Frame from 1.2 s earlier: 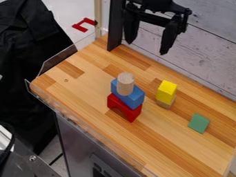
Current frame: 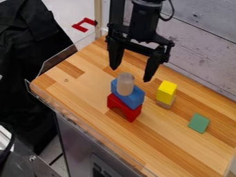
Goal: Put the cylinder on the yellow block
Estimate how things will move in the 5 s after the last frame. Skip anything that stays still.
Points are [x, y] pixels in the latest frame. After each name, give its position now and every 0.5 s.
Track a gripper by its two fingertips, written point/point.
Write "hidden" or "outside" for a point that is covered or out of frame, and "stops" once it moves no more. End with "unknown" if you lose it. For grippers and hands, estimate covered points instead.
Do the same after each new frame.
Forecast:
wooden cylinder: [125, 84] [125, 84] [124, 84] [140, 60] [153, 54] [160, 70] [166, 79] [167, 80] stops
black robot gripper: [114, 69]/[146, 82] [113, 75]/[139, 84] [112, 81]/[132, 86] [129, 56]/[149, 63] [143, 49]/[162, 56] [150, 66]/[169, 72] [155, 75]/[173, 81] [157, 76]/[176, 82] [152, 75]/[175, 83] [144, 71]/[170, 80] [135, 67]/[166, 77]

